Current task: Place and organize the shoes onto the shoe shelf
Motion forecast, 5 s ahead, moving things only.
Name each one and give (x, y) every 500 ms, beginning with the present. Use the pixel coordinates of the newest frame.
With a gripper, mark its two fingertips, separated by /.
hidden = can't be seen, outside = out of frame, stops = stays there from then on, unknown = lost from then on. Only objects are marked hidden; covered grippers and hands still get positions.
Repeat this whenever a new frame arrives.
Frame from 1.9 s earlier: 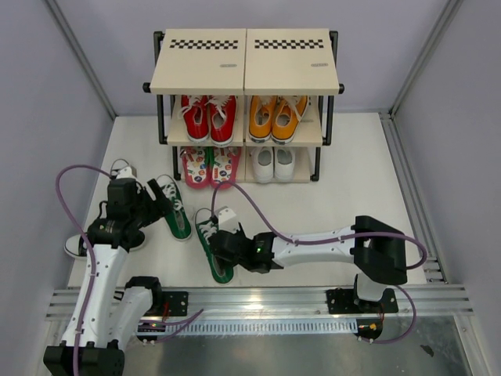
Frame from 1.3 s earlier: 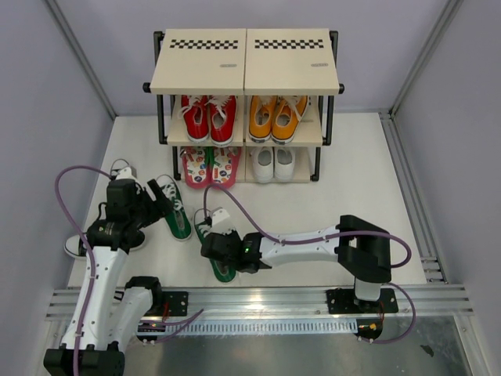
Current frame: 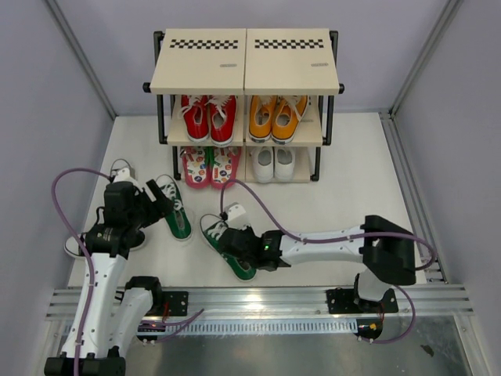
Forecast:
green sneaker: (228, 247) (238, 227) (203, 160) (243, 82) (318, 44) (347, 31) (334, 32) (331, 35) (329, 44) (326, 53) (324, 55)
robot's right gripper: (238, 244)/(238, 244) (251, 228)/(251, 228) (226, 164)/(226, 164) (259, 83)/(259, 83) (340, 43)/(340, 43) (362, 34)/(362, 34) (352, 31)/(352, 32) (346, 38)/(346, 38) (339, 36)/(341, 37) (320, 26)/(344, 35) (325, 18)/(358, 27)

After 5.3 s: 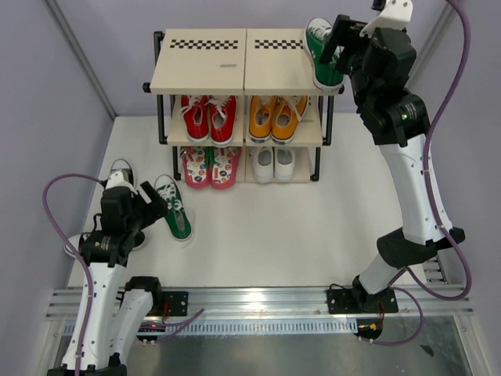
green sneaker: (174, 208) (174, 208) (174, 208) (174, 208) (174, 208) (174, 208) (174, 208) (174, 208) (174, 208) (170, 207) (147, 193)
robot's left gripper: (144, 214)/(166, 202) (144, 214)/(166, 202) (144, 213)/(165, 202) (145, 213)/(166, 202) (145, 214)/(166, 202) (151, 216)/(167, 206) (160, 220)/(171, 212) (165, 227)/(176, 219) (169, 229)/(178, 224) (167, 230)/(167, 230) (146, 216)/(146, 216)
robot's right gripper: (327, 38)/(362, 44) (318, 68)/(349, 69) (320, 67)/(342, 69) (317, 61)/(338, 65) (309, 66)/(340, 70) (328, 135)/(358, 132) (307, 185)/(332, 183) (308, 191)/(334, 190) (306, 192)/(331, 191) (300, 194)/(324, 193) (298, 193)/(321, 192)

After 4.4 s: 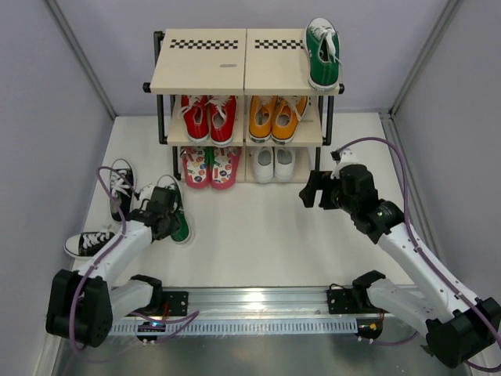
green sneaker: (173, 209) (150, 194) (133, 157) (137, 126) (150, 125) (159, 128) (179, 88) (241, 41) (271, 31) (288, 37) (292, 41)
robot's left gripper: (169, 229)/(169, 229) (149, 218)/(149, 218) (125, 187)/(125, 187) (128, 129)/(128, 129) (137, 119)/(137, 119) (132, 131)/(132, 131) (155, 80)/(155, 80) (214, 24)/(214, 24) (256, 30)/(256, 30) (275, 30)/(275, 30) (284, 36)/(284, 36)
robot's right gripper: (301, 194)/(325, 193) (298, 193)/(321, 192) (301, 189)/(325, 190) (303, 189)/(328, 192) (305, 191)/(329, 195) (304, 193)/(328, 197) (307, 191)/(331, 195) (313, 190)/(337, 195) (318, 190)/(343, 196) (319, 191)/(344, 197) (320, 194)/(346, 199)

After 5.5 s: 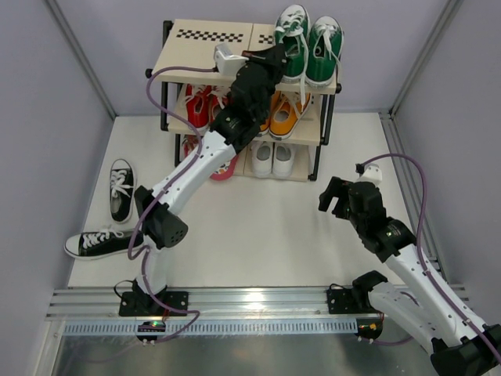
robot's left gripper: (282, 44)/(282, 44) (263, 43)/(279, 19) (207, 78)/(240, 66) (157, 163)/(191, 159) (175, 194)/(205, 192) (178, 197)/(208, 195) (178, 196)/(208, 195) (177, 196)/(208, 195) (178, 196)/(208, 195) (177, 195)/(208, 194) (182, 196)/(213, 195)
robot's right gripper: (321, 196)/(347, 202) (319, 198)/(345, 203) (323, 186)/(350, 190) (361, 120)/(395, 120) (322, 89)/(356, 86) (321, 69)/(357, 67) (313, 64)/(342, 63) (324, 63)/(334, 63) (317, 64)/(328, 63) (311, 58)/(340, 58) (304, 39)/(341, 32)

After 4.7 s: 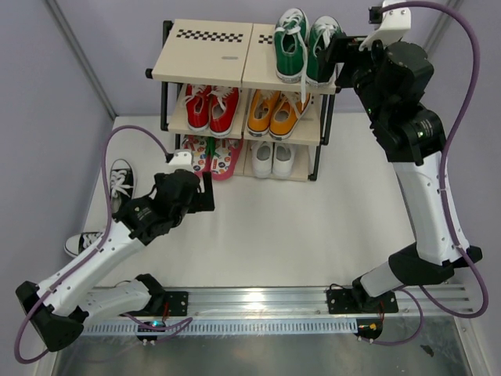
robot's left gripper: (180, 195)/(210, 195) (182, 196)/(212, 195) (177, 196)/(207, 194) (170, 197)/(201, 195) (166, 200)/(197, 197) (163, 201)/(193, 197) (163, 201)/(194, 198) (159, 203)/(188, 194) (144, 204)/(166, 185) (116, 215)/(130, 193) (121, 229)/(130, 209)
robot's right gripper: (319, 53)/(354, 50) (270, 56)/(305, 45) (278, 57)/(313, 50) (278, 54)/(302, 50) (285, 53)/(288, 53) (290, 51)/(293, 51) (285, 52)/(300, 51) (249, 81)/(286, 70) (260, 166)/(287, 151) (258, 209)/(280, 196) (260, 213)/(282, 201)

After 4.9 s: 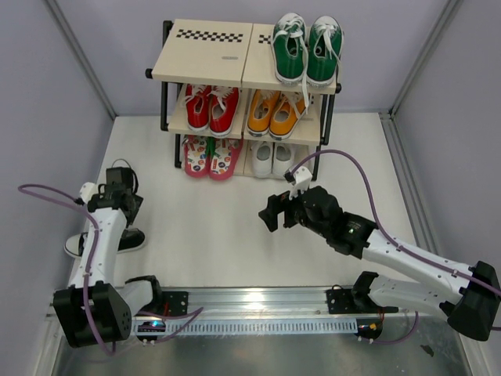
black sneaker: (121, 190) (121, 190) (121, 190) (122, 190) (138, 190) (157, 196) (166, 208) (171, 215) stops
robot's left gripper: (122, 229)/(132, 209) (115, 197)/(132, 182) (114, 205)/(131, 196) (125, 205)/(132, 202) (142, 197)/(142, 197) (172, 203)/(172, 203) (187, 211)/(187, 211) (166, 207)/(187, 189) (131, 233)/(150, 210) (129, 239)/(150, 217) (134, 237)/(154, 217)
robot's right gripper: (260, 213)/(282, 201) (259, 214)/(281, 203) (256, 212)/(279, 202) (255, 208)/(278, 197) (259, 205)/(283, 195) (262, 207)/(287, 199) (265, 212)/(289, 205) (252, 215)/(275, 206) (200, 208)/(221, 196) (188, 227)/(202, 215) (190, 223)/(197, 217)

